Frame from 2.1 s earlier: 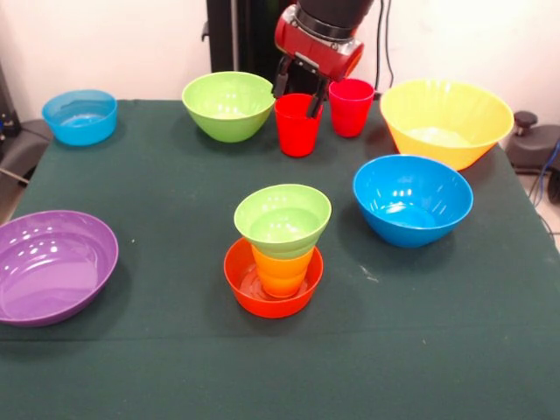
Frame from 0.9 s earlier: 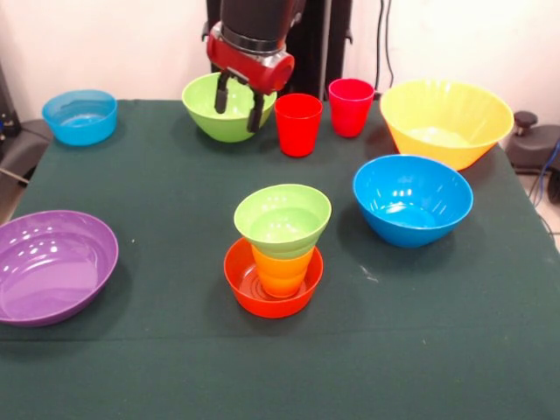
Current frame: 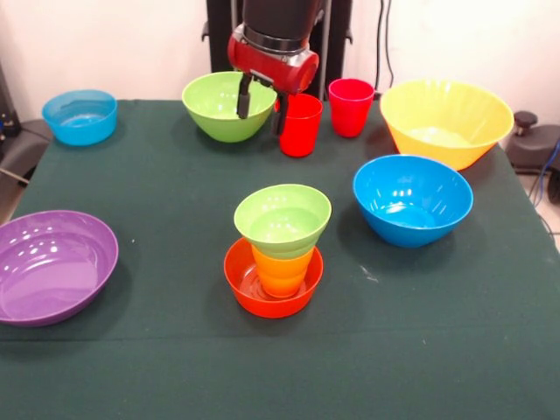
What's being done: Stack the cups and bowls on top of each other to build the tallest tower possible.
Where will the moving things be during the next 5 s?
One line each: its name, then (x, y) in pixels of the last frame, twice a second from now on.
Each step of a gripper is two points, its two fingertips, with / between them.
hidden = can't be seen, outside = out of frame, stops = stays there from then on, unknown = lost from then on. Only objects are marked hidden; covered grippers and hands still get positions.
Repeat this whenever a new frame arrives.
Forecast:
gripper: (273, 132)/(248, 120) (285, 129)/(260, 116) (305, 123)/(280, 112) (324, 117)/(298, 106) (321, 112)/(296, 101) (317, 108)/(293, 97) (309, 117)/(286, 106) (308, 125)/(285, 114) stops

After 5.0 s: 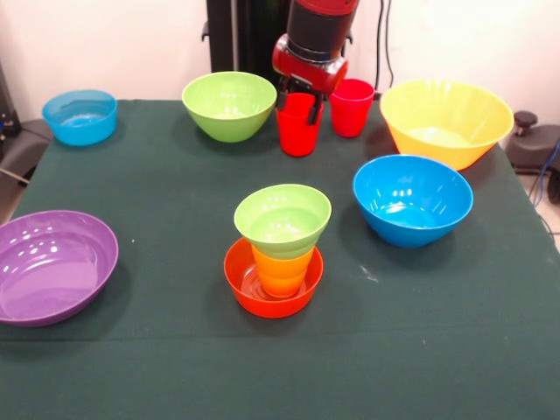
red plastic cup: (299, 123) (300, 121) (301, 118) (301, 118) (301, 118) (301, 118) (301, 118) (292, 105) (289, 89) (294, 75) (298, 69)
gripper: (308, 123)/(286, 112) (311, 121)/(289, 110) (329, 118)/(307, 108) (333, 118)/(310, 108) (332, 126)/(309, 116) (329, 137)/(306, 127) (323, 133)/(308, 127) (309, 120)/(309, 120) (308, 103)/(308, 103) (318, 87)/(318, 87) (322, 88)/(322, 88)

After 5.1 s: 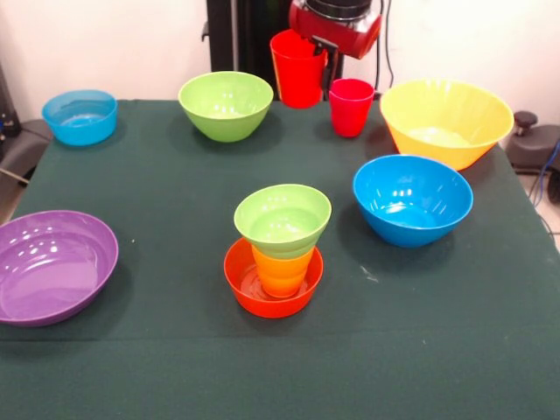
red plastic cup: (298, 67) (293, 63) (279, 80) (261, 99) (245, 127) (251, 152) (254, 170) (256, 176) (260, 181) (266, 187) (276, 189)
gripper: (321, 88)/(321, 88) (318, 87)/(318, 87) (305, 109)/(305, 109) (286, 125)/(286, 125) (264, 154)/(264, 154) (279, 183)/(279, 183) (280, 196)/(280, 196) (283, 200)/(283, 200) (287, 205)/(287, 205) (293, 212)/(293, 212) (306, 213)/(306, 213)

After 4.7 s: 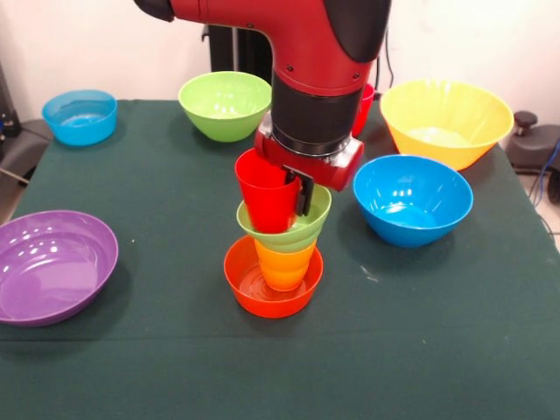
red plastic cup: (269, 190) (282, 189) (286, 187) (295, 201) (297, 201) (297, 201) (296, 201) (285, 199) (277, 197) stops
small ribbed green bowl: (284, 216) (284, 217) (284, 217) (299, 219) (300, 217) (300, 218) (299, 218) (288, 217) (280, 216) stops
gripper: (297, 213)/(297, 213) (309, 212)/(309, 212) (314, 210)/(314, 210) (331, 217)/(299, 203) (334, 214)/(302, 200) (335, 208)/(303, 194) (335, 206)/(303, 192) (335, 192)/(303, 178) (338, 170)/(304, 155) (343, 153)/(306, 138) (336, 129)/(300, 114)

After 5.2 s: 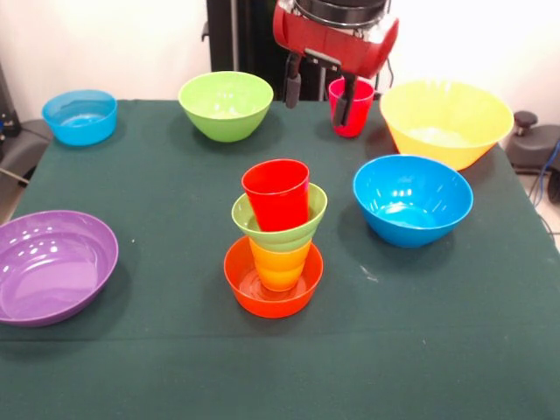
gripper: (334, 125)/(298, 110) (322, 113)/(288, 100) (323, 114)/(291, 101) (297, 111)/(265, 99) (274, 112)/(243, 99) (261, 119)/(231, 108) (239, 121)/(210, 110) (230, 122)/(201, 112) (203, 124)/(174, 114) (204, 123)/(175, 114) (176, 116)/(148, 108)

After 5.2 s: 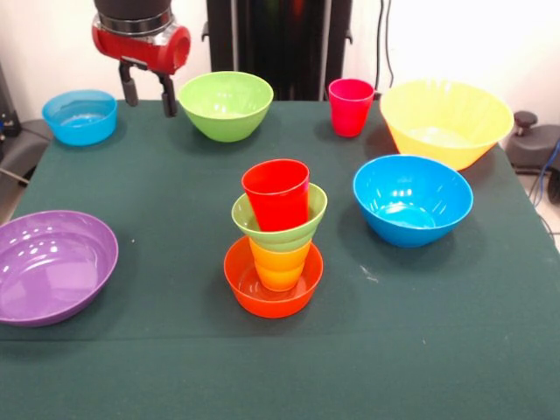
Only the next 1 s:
gripper: (168, 116)/(140, 107) (171, 118)/(143, 110) (181, 119)/(152, 112)

